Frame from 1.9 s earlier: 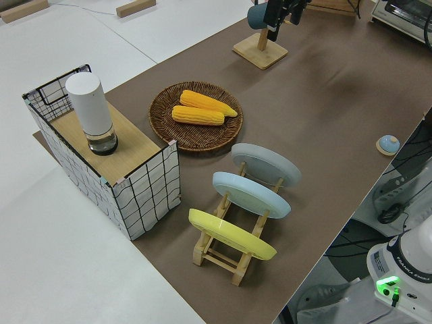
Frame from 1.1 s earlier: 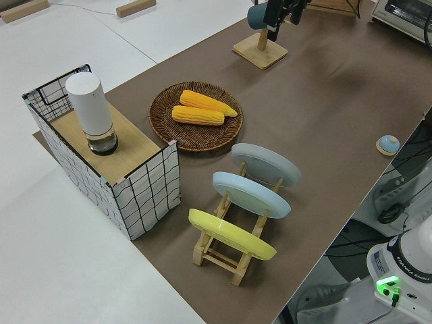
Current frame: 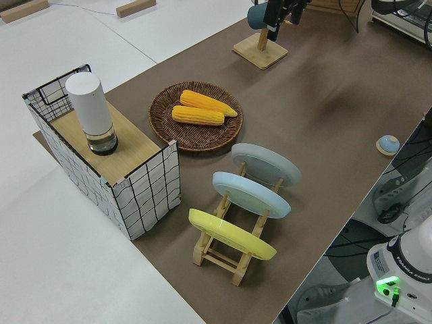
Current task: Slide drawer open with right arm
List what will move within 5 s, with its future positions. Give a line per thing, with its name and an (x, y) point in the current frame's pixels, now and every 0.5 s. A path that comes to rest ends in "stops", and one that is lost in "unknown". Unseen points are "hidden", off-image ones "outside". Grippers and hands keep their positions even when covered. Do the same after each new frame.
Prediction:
wooden drawer: hidden hidden (335, 1) (340, 2) (346, 3) stops

